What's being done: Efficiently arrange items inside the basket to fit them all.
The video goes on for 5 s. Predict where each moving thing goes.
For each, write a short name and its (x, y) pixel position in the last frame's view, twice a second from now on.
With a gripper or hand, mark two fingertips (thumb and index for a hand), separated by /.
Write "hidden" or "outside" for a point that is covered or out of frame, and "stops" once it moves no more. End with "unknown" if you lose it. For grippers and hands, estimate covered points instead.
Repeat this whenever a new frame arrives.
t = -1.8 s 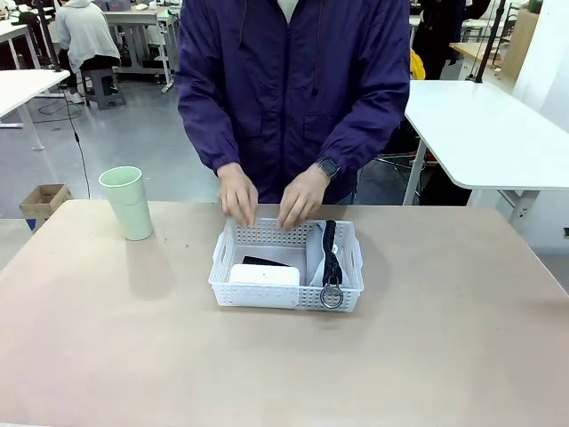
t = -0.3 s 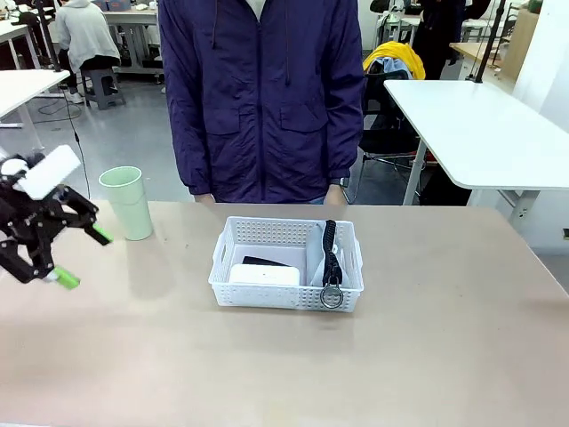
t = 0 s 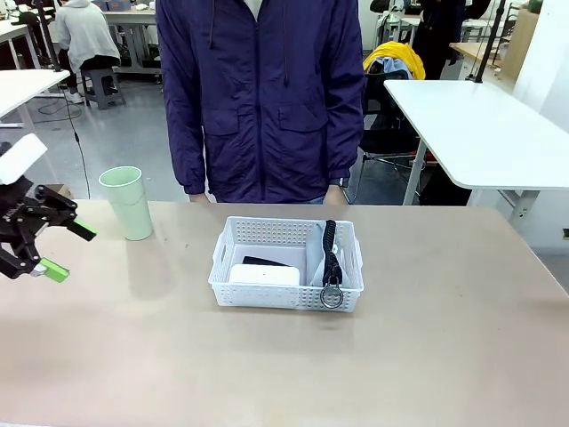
human hand on the left: (212, 219)/(205, 232) (220, 219)/(214, 232) (240, 218)/(235, 231) (249, 215)/(244, 229) (250, 213)/(244, 227) stops
human hand on the right: (324, 214)/(328, 229) (325, 217)/(328, 230) (342, 217)/(345, 230) (347, 217)/(350, 230) (343, 215)/(346, 229) (340, 214)/(344, 228) stops
robot's left gripper: (64, 275)/(91, 237) (52, 265)/(70, 229) (68, 252)/(67, 222) (96, 243)/(91, 220) (92, 242)/(87, 218) (109, 235)/(105, 214) (121, 236)/(117, 216) (129, 238)/(127, 219) (135, 230)/(133, 212) (136, 226)/(137, 208) (136, 218)/(137, 199)

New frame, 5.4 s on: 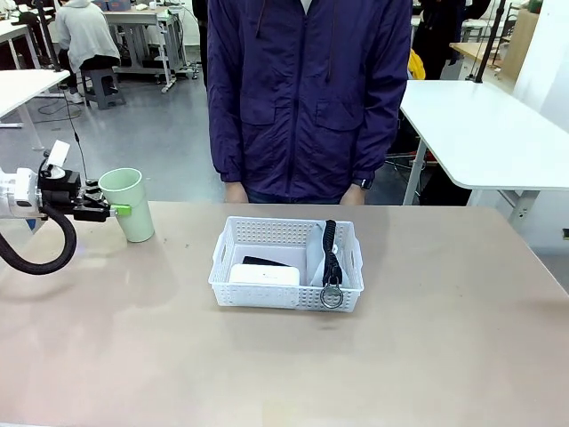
light green plastic cup: (127, 205) (120, 206) (101, 216) (52, 254) (70, 246) (150, 213) (219, 190) (245, 207) (263, 223) (267, 230) (266, 234)
robot's left gripper: (135, 211)/(138, 191) (138, 212)/(141, 194) (108, 212)/(119, 191) (39, 279)/(74, 242) (43, 272)/(79, 237) (108, 233)/(133, 203) (216, 203)/(230, 182) (244, 223)/(251, 207) (275, 237)/(280, 216) (271, 245)/(276, 224) (274, 247)/(279, 226)

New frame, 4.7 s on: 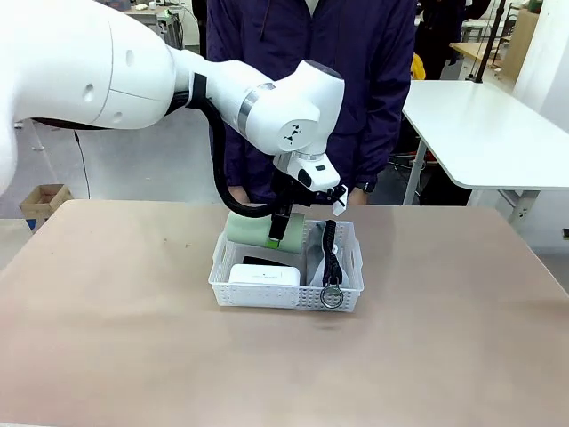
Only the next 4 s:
light green plastic cup: (266, 231) (267, 236) (268, 241) (267, 246) stops
robot's left gripper: (271, 245)/(277, 223) (273, 249)/(278, 228) (273, 255)/(278, 235) (275, 255)/(281, 234) (275, 256)/(281, 234) (296, 216)/(303, 192) (210, 165)/(212, 138) (17, 218)/(31, 212) (6, 227)/(23, 227)

